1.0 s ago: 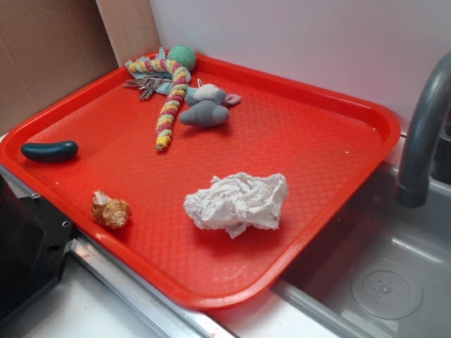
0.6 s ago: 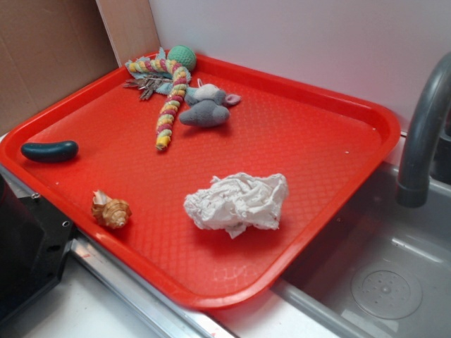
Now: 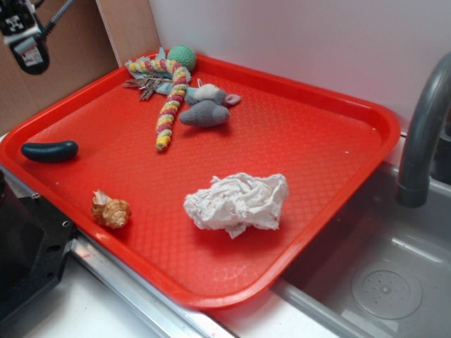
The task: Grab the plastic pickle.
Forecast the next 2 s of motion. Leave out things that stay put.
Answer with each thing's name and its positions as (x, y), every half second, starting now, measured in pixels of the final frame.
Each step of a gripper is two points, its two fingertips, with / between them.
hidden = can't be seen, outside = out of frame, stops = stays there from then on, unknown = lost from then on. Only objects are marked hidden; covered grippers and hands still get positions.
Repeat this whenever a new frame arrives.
dark green plastic pickle: (49, 151) (49, 151) (49, 151) (48, 144) (60, 84)
robot's right gripper: (42, 43)/(47, 61) (44, 91)/(46, 108) (57, 137)/(57, 159) (69, 143)/(72, 159) (77, 72)/(90, 84)

